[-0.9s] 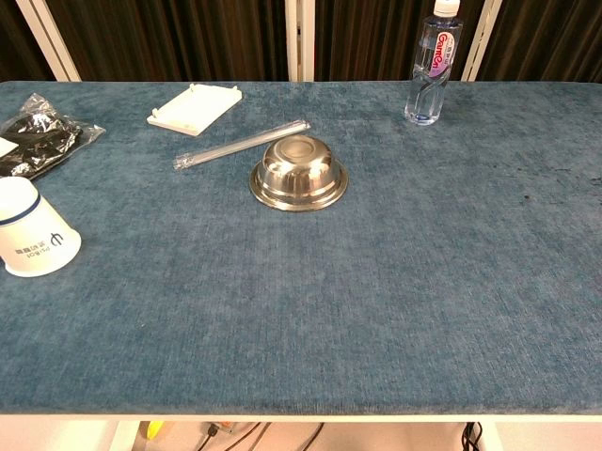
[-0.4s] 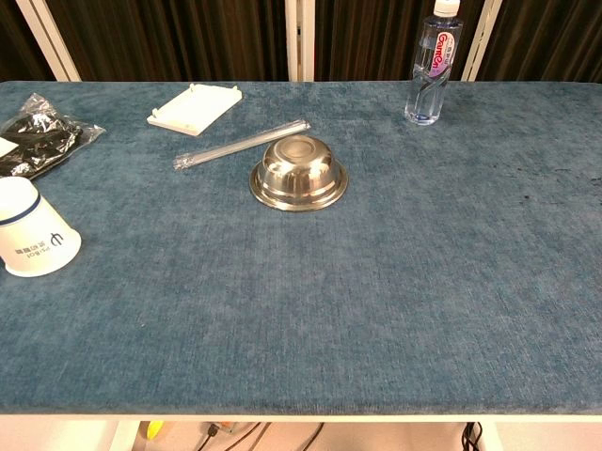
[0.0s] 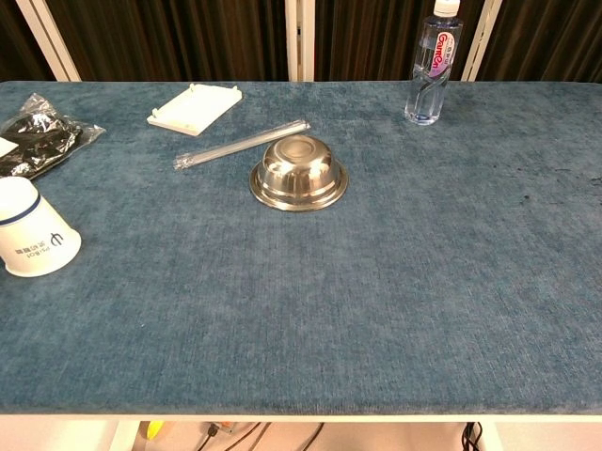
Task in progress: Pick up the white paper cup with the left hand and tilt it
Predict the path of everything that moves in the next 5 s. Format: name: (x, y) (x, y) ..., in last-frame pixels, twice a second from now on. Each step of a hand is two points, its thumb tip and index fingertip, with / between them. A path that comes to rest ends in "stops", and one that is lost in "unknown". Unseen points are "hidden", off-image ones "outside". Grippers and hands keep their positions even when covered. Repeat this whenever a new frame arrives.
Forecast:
white paper cup: (29, 228) (29, 228) (29, 228) (33, 218) (65, 194) (119, 174) (135, 199) (134, 215) (134, 215) (135, 212) (135, 193)
black and white robot hand: outside (1, 254)/(83, 143) (25, 257)/(96, 179) (30, 244)/(72, 198) (67, 215)/(92, 175) (119, 180)/(134, 148) (133, 202)/(149, 161) (124, 223)/(155, 143) (117, 252)/(171, 164) (137, 251)/(187, 181) (148, 216)/(171, 173)

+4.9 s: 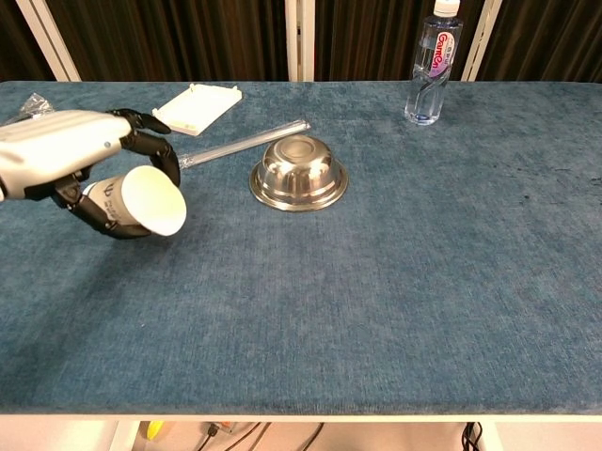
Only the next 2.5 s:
white paper cup: (137, 201) (126, 162) (97, 170) (107, 179) (117, 183) (119, 184)
black and white robot hand: (150, 231)/(177, 186) (140, 158)/(149, 120) (112, 168)/(115, 130) (121, 182)/(126, 139) (117, 182)/(116, 114) outside

